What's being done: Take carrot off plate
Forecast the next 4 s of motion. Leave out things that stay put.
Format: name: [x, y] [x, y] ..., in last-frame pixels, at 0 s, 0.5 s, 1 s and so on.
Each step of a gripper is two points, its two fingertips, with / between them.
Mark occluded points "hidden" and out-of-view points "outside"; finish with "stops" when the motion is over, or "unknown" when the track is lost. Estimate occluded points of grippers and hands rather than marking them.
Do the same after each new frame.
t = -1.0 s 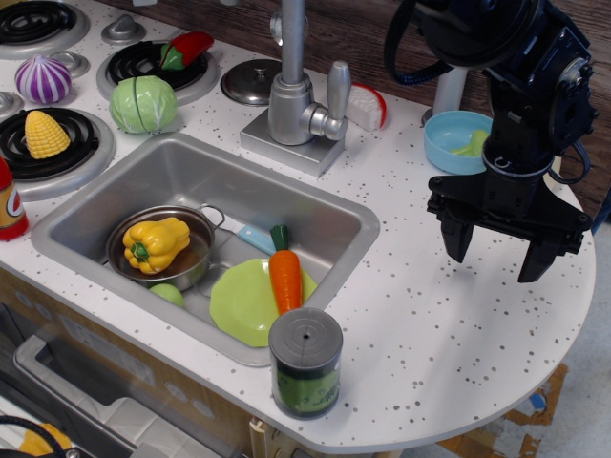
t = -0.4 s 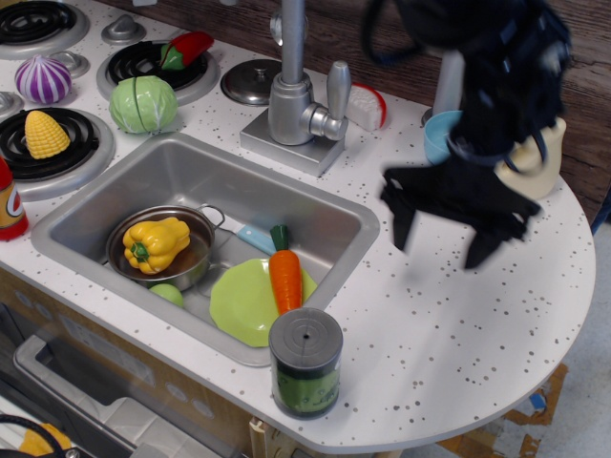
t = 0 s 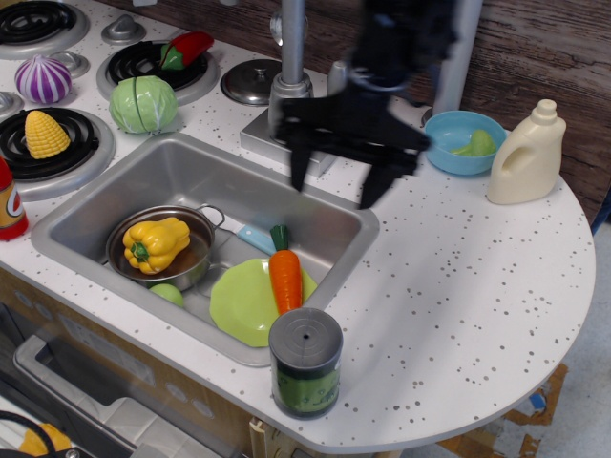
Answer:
orange toy carrot: [285, 275] [285, 275] [285, 275] [284, 276] [279, 282] [260, 245] [293, 205] [361, 233] [429, 260]
black robot gripper: [297, 191]/[365, 209] [258, 240]/[319, 244] [257, 275]/[312, 273] [256, 289]/[307, 286] [260, 294]/[300, 292] [239, 254]/[281, 257] [267, 212]/[313, 220] [336, 238]/[382, 247] [404, 264]/[452, 274]

